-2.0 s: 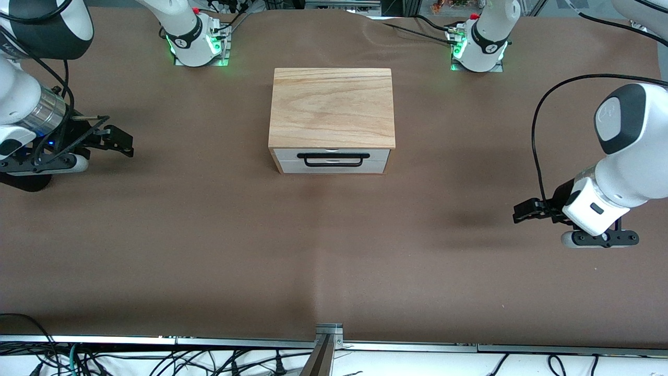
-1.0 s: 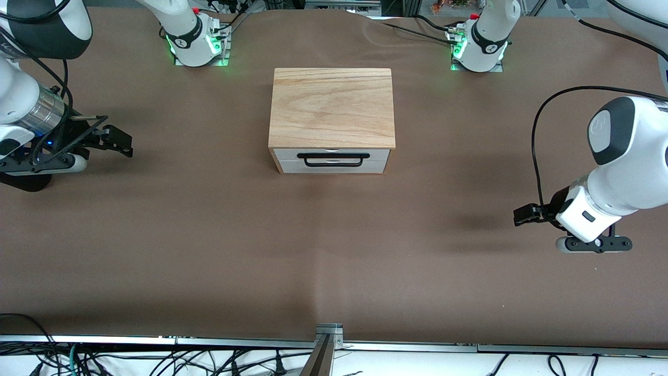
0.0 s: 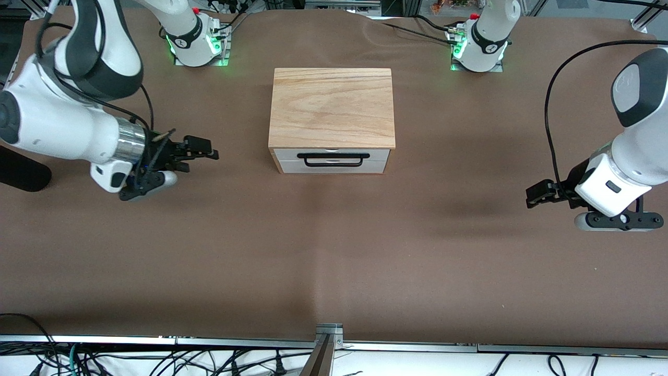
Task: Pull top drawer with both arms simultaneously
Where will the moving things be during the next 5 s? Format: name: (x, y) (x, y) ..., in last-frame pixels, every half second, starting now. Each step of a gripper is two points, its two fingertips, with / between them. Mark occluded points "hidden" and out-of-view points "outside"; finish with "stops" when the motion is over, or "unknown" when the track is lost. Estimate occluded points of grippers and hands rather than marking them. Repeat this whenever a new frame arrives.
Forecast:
robot's left gripper: (529, 203)/(568, 204) (534, 188)/(573, 188) (536, 152)/(578, 155) (534, 153)/(573, 157) (495, 162)/(529, 168) (415, 169)/(439, 175) (378, 173)/(393, 183) (358, 165)/(367, 175) (355, 158)/(360, 168) stops
robot's right gripper: (190, 168)/(217, 156) (237, 174)/(256, 160) (273, 175)/(288, 161) (291, 177)/(305, 164) (304, 171)/(316, 160) (312, 166)/(319, 158) (316, 164)/(321, 158) stops

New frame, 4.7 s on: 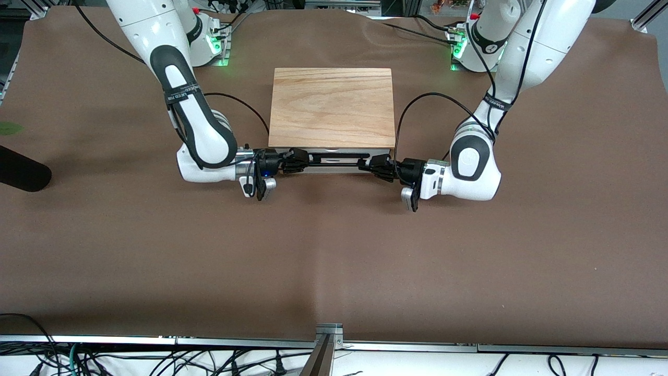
white-fronted wooden drawer with black handle: (332, 119) (332, 121) (332, 123) (331, 133) (331, 145) (331, 162) (330, 174) (329, 182) stops
robot's left gripper: (357, 163)/(358, 165) (357, 163)/(358, 166) (357, 166)/(358, 169) (355, 177)/(356, 180) (355, 195)/(356, 197) (356, 213)/(357, 215) (356, 227)/(357, 229) (374, 251)/(374, 251) (379, 253)/(383, 256) (382, 254)/(388, 259) (387, 254)/(395, 259)
robot's right gripper: (319, 160)/(321, 158) (319, 160)/(321, 158) (319, 162)/(320, 160) (317, 172)/(318, 171) (316, 189)/(317, 188) (315, 206)/(317, 205) (315, 220)/(317, 219) (313, 224)/(314, 224) (312, 226)/(316, 224) (306, 226)/(314, 224) (301, 229)/(310, 226)

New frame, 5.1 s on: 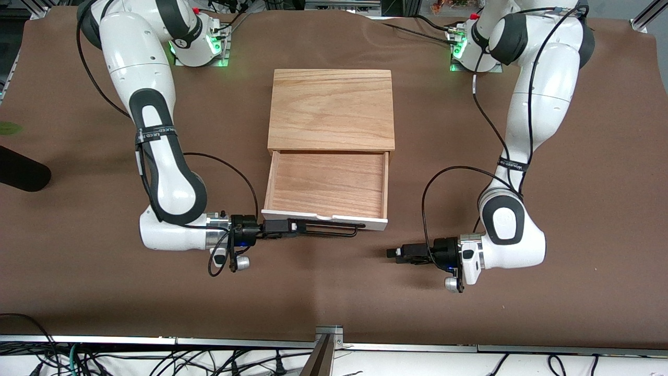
robot's left gripper: (387, 253)/(395, 259) (387, 253)/(395, 259) (392, 250)/(402, 258) (426, 244)/(447, 260) (488, 243)/(519, 264) (558, 235)/(603, 256) (585, 206)/(630, 214) (581, 192)/(623, 195) (573, 180)/(615, 182) (565, 179)/(607, 181) (566, 179)/(607, 181)
robot's right gripper: (298, 231)/(307, 227) (283, 237)/(294, 228) (254, 241)/(270, 229) (174, 234)/(200, 220) (91, 227)/(129, 214) (75, 210)/(114, 200) (61, 176)/(103, 172) (61, 129)/(103, 125) (66, 131)/(107, 127) stops

